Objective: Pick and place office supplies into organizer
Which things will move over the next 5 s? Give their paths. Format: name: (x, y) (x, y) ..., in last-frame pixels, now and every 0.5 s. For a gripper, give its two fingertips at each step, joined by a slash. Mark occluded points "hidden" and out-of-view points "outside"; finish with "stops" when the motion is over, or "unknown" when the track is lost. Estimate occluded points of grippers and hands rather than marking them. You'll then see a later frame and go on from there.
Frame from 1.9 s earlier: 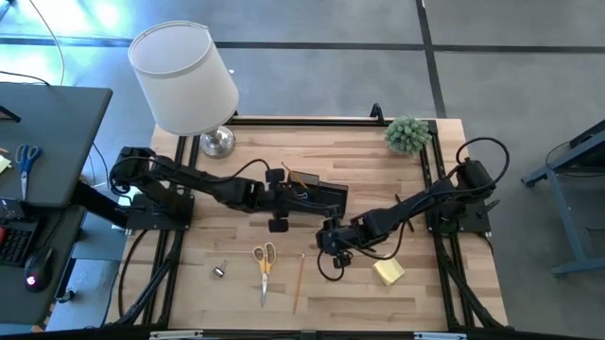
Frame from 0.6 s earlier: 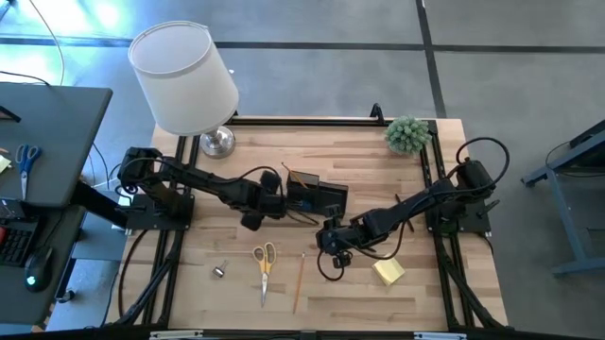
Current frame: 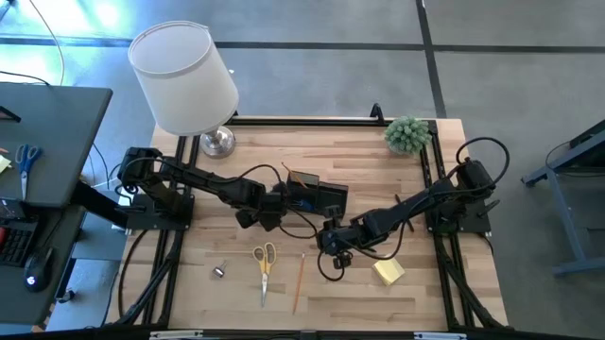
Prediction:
robot's left gripper: (280, 201)/(266, 211) (277, 202)/(265, 210) (274, 205)/(265, 210) (269, 204)/(262, 209) (284, 207)/(280, 213) (301, 195)/(298, 202) (301, 190)/(295, 202) (279, 194)/(277, 207) (246, 231)/(245, 238) (223, 246)/(224, 252) (212, 256)/(223, 271)
robot's right gripper: (321, 242)/(320, 233) (321, 242)/(320, 233) (321, 242)/(319, 233) (321, 242)/(319, 234) (319, 242)/(318, 233) (319, 243)/(317, 234) (320, 242)/(319, 233) (329, 233)/(328, 224) (326, 237)/(326, 228) (317, 240)/(315, 231) (315, 228)/(312, 220)

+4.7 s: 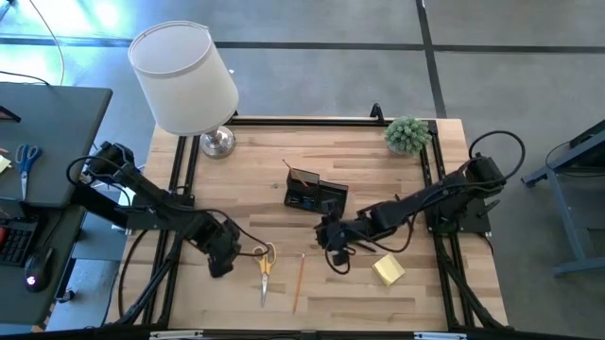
orange pencil: (296, 174) (296, 174) (296, 174) (296, 174) (296, 174) (296, 174) (296, 174) (296, 174) (295, 174) (288, 174) (280, 178)
robot's left gripper: (217, 246)/(222, 258) (208, 266)/(222, 279) (213, 270)/(226, 280) (211, 269)/(224, 281) (214, 269)/(220, 274) (232, 261)/(237, 268) (271, 223)/(274, 232) (296, 188)/(296, 197) (296, 184)/(295, 198) (280, 184)/(280, 200) (280, 190)/(280, 206)
robot's right gripper: (316, 237)/(314, 228) (317, 231)/(313, 223) (322, 244)/(318, 236) (323, 246)/(319, 238) (322, 246)/(318, 238) (322, 250)/(318, 242) (334, 258)/(331, 250) (341, 272)/(337, 263) (333, 269)/(331, 260) (337, 272)/(336, 262) (338, 268)/(337, 258)

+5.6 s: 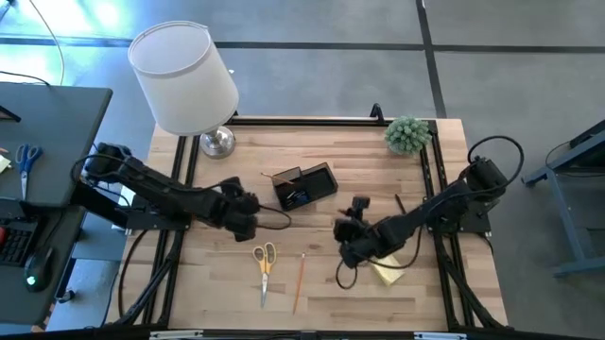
orange pencil: (278, 178) (278, 178) (278, 178) (278, 178) (279, 173) (279, 166) stops
robot's left gripper: (250, 197)/(254, 212) (256, 193)/(265, 206) (257, 208)/(263, 223) (255, 214)/(261, 229) (255, 217)/(260, 232) (255, 217)/(260, 233) (254, 217)/(260, 233) (255, 214)/(261, 229) (253, 204)/(257, 220) (240, 189)/(244, 196) (242, 186)/(243, 187)
robot's right gripper: (336, 216)/(338, 208) (334, 176)/(337, 168) (317, 162)/(316, 154) (317, 169)/(315, 162) (323, 171)/(323, 170) (327, 174)/(327, 174) (326, 171)/(326, 164) (321, 183)/(322, 174) (333, 214)/(334, 207) (326, 248)/(327, 240) (319, 251)/(319, 243)

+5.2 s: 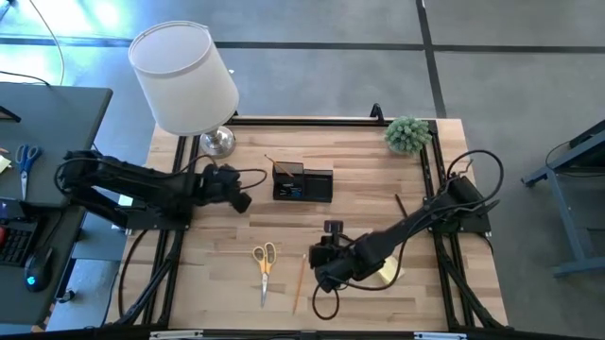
robot's left gripper: (241, 183)/(242, 183) (245, 188)/(248, 190) (248, 192)/(252, 196) (252, 200)/(254, 203) (261, 207)/(261, 207) (255, 206)/(255, 206) (252, 203)/(252, 204) (256, 207)/(256, 207) (269, 228)/(269, 229) (249, 223)/(249, 223) (252, 204)/(252, 205)
robot's right gripper: (316, 253)/(317, 245) (316, 253)/(317, 245) (316, 253)/(317, 245) (316, 253)/(317, 245) (318, 252)/(318, 244) (320, 252)/(320, 245) (320, 251)/(320, 244) (320, 251)/(321, 244) (319, 252)/(320, 244) (292, 244)/(293, 237) (280, 240)/(284, 234)

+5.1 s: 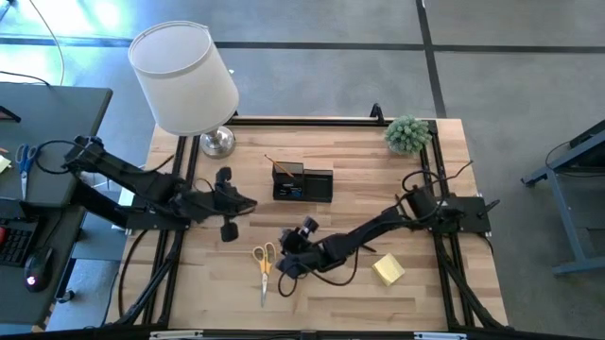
robot's left gripper: (257, 202)/(258, 203) (273, 179)/(273, 179) (279, 167)/(279, 175) (263, 160)/(264, 174) (254, 167)/(254, 181) (253, 164)/(252, 178) (256, 162)/(257, 176) (258, 163)/(258, 177) (245, 158)/(246, 172) stops
robot's right gripper: (279, 237)/(283, 231) (278, 225)/(282, 220) (277, 227)/(285, 219) (279, 228)/(287, 219) (279, 231)/(287, 223) (283, 237)/(288, 231) (284, 235)/(286, 233) (292, 222)/(294, 220) (292, 201)/(294, 198) (288, 189)/(291, 185) (287, 192)/(291, 187)

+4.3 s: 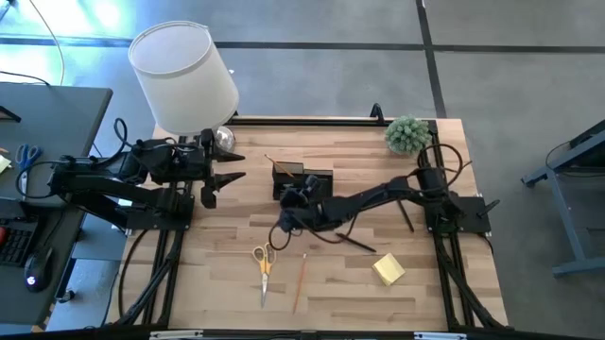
robot's right gripper: (287, 192)/(289, 189) (288, 191)/(290, 187) (286, 194)/(292, 185) (319, 224)/(325, 213) (340, 230)/(344, 223) (347, 238)/(351, 232) (354, 242)/(360, 232) (351, 243)/(356, 234) (352, 248)/(356, 241) (352, 246)/(354, 242) (351, 246)/(352, 244)

